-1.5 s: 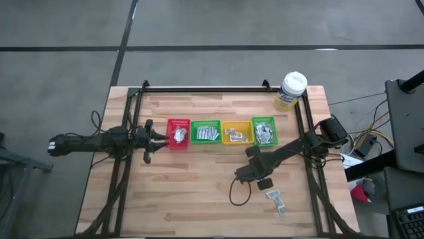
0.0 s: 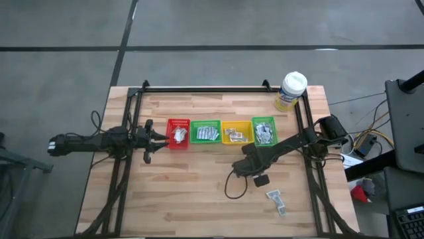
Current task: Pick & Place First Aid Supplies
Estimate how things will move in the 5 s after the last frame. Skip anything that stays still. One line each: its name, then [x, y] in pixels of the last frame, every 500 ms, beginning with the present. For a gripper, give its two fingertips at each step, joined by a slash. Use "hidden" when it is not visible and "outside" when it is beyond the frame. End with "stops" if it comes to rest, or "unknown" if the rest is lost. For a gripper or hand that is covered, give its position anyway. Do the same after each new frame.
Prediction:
robot's right gripper: [252, 168]/[251, 164] [251, 168]/[250, 164] [251, 168]/[250, 166] [250, 165]/[250, 165] [247, 163]/[247, 163] [244, 161]/[244, 161] [249, 166]/[249, 163] [247, 169]/[252, 161] [244, 166]/[251, 157] [244, 166]/[252, 159] [247, 164]/[251, 160]

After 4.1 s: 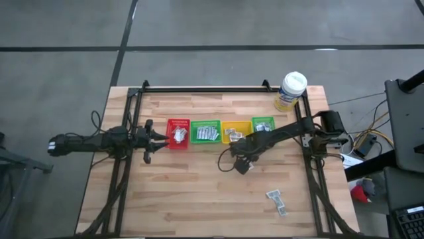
robot's right gripper: [243, 166]/[251, 157] [244, 166]/[252, 159] [247, 164]/[251, 160] [248, 162]/[251, 158] [247, 161]/[252, 156] [253, 170]/[256, 163] [250, 168]/[250, 160] [250, 169]/[250, 161] [250, 171]/[249, 163] stops

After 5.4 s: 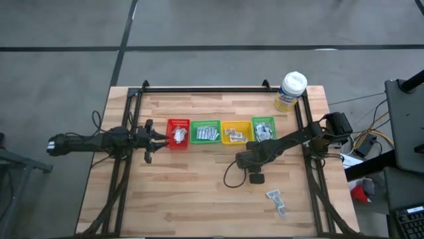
robot's right gripper: [250, 169]/[249, 166] [250, 168]/[249, 165] [242, 154]/[242, 152] [236, 130]/[236, 128] [239, 135]/[239, 133] [238, 136]/[237, 131] [239, 135]/[239, 127] [252, 135]/[253, 127] [263, 150]/[263, 141] [273, 173]/[273, 164] [272, 197]/[271, 188]

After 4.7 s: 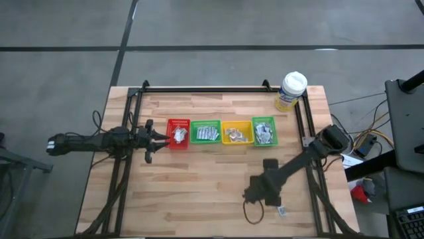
robot's right gripper: [273, 184]/[273, 175] [271, 201]/[271, 192] [267, 204]/[267, 195] [269, 204]/[270, 194] [269, 202]/[271, 193] [270, 200]/[271, 194] [270, 197]/[270, 195] [269, 192]/[269, 192] [261, 182]/[261, 182] [251, 156]/[251, 156] [242, 133]/[242, 133]

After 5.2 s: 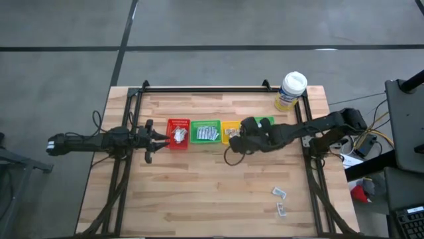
robot's right gripper: [240, 129]/[240, 129] [237, 131]/[237, 131] [237, 131]/[237, 131] [237, 133]/[237, 133] [236, 134]/[238, 132] [233, 153]/[236, 149] [254, 174]/[255, 170] [271, 186]/[272, 183] [277, 195]/[278, 192] [281, 194]/[282, 192] [277, 195]/[279, 190]

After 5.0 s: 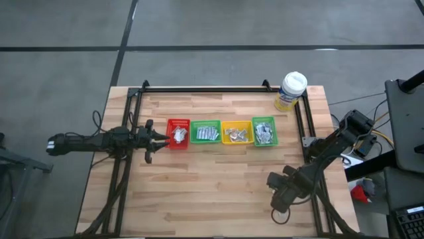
robot's right gripper: [277, 195]/[279, 190] [276, 193]/[278, 189] [274, 193]/[277, 189] [274, 194]/[276, 191] [274, 193]/[274, 193] [270, 188]/[270, 188] [263, 184]/[263, 184] [275, 197]/[275, 197] [277, 200]/[278, 197] [276, 197]/[278, 192] [275, 195]/[276, 191]

